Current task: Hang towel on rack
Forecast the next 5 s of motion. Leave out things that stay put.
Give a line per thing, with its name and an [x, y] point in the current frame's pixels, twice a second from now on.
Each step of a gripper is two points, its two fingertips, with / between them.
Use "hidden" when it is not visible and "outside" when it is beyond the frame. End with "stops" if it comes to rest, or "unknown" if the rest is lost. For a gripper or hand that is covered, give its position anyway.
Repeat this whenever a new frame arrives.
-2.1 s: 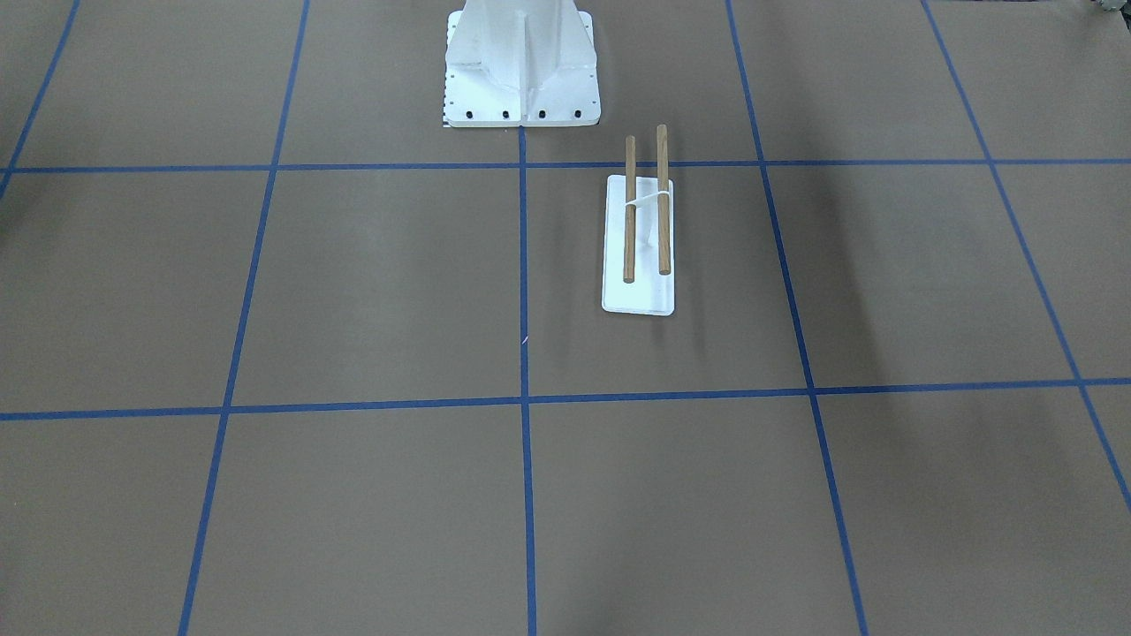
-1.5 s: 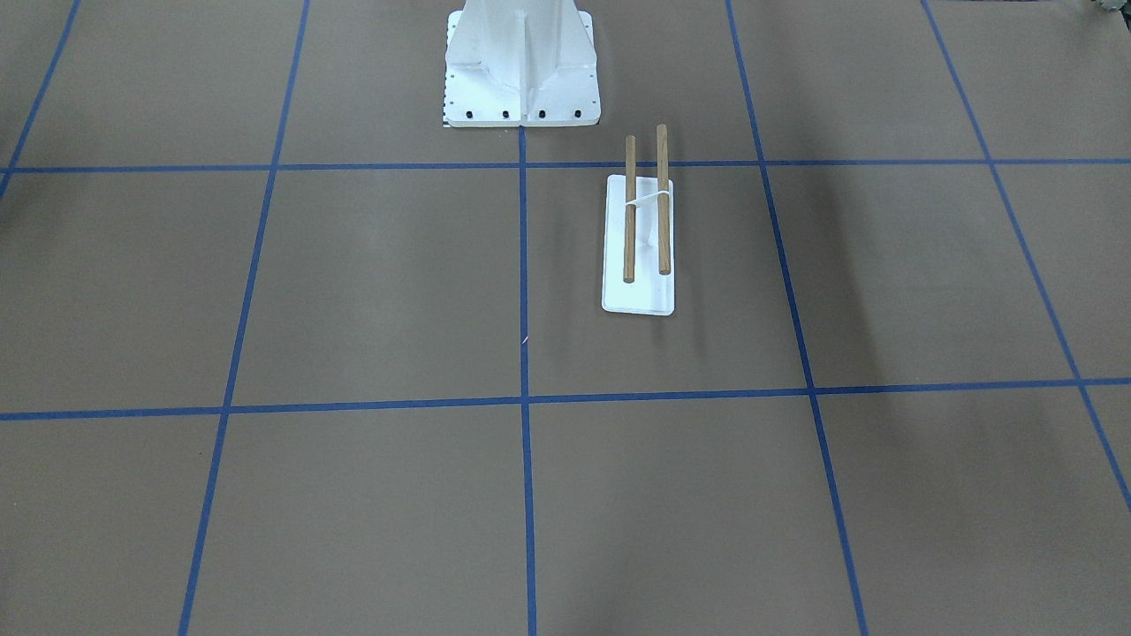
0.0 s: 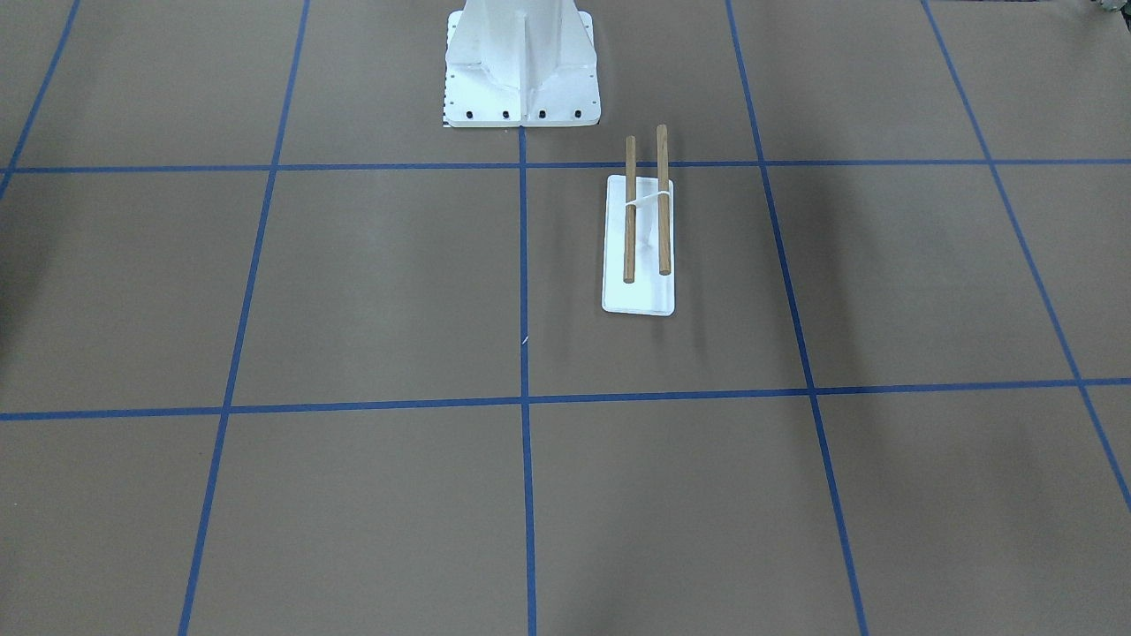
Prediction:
blue towel: hidden [21, 357] [161, 311] [317, 260] [384, 242] [408, 238] [406, 235] [405, 231] [404, 228] [411, 237] [467, 319]
robot's left gripper: outside outside [984, 358]/[935, 385] [758, 331]/[710, 358] [572, 292]/[521, 316] [464, 241]/[407, 260] [439, 239]/[383, 255] [421, 247]/[389, 256] [403, 251]/[403, 251] [406, 250]/[406, 250] [427, 231]/[426, 232]
robot's right gripper: outside outside [62, 305]/[57, 306] [286, 250]/[282, 251] [364, 223]/[360, 224] [376, 223]/[372, 224] [375, 213]/[371, 214] [374, 212]/[370, 213] [374, 211]/[370, 212] [371, 207]/[365, 209] [373, 201]/[309, 220]

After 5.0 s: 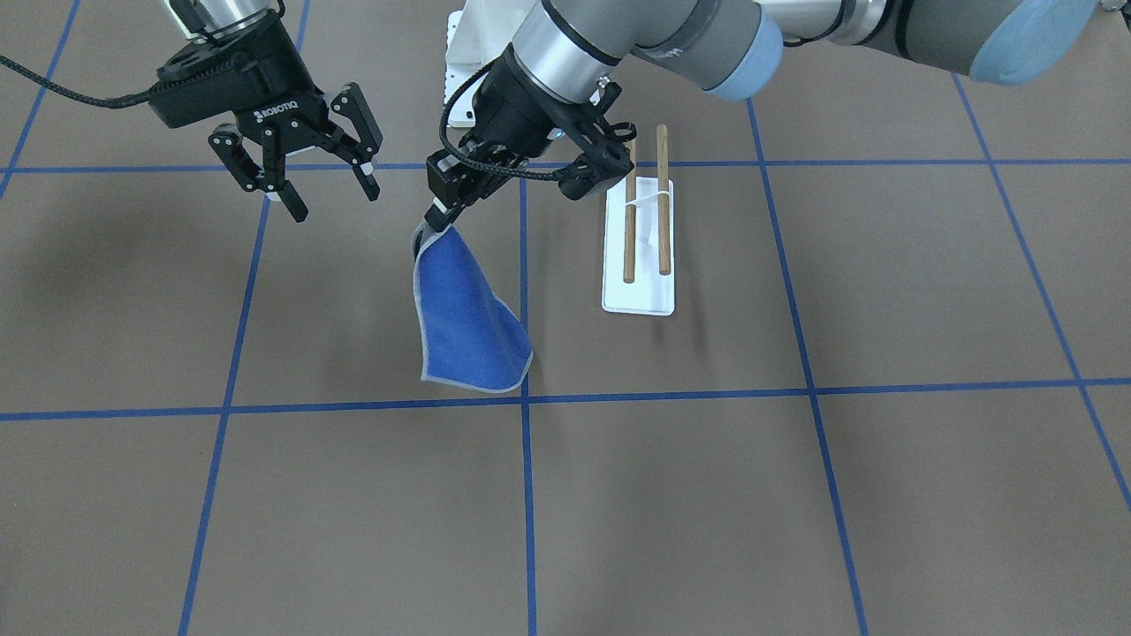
blue towel: [467, 322] [495, 253] [513, 204] [542, 171] [615, 182] [643, 195] [635, 207] stops
robot's left gripper: [425, 232]/[425, 232] [501, 192]/[500, 192] [539, 125]/[539, 125] [570, 111]/[570, 111] [694, 145]/[693, 145] [776, 180]/[776, 180] [801, 215]/[785, 219] [966, 261]/[923, 267] outside outside outside
robot's right gripper: [373, 201]/[311, 220] [307, 222]/[224, 243] [240, 256]/[155, 276] [214, 269]/[128, 288] [213, 276]/[127, 294] [214, 281]/[128, 299] [205, 286]/[119, 304] [93, 313]/outside outside outside outside

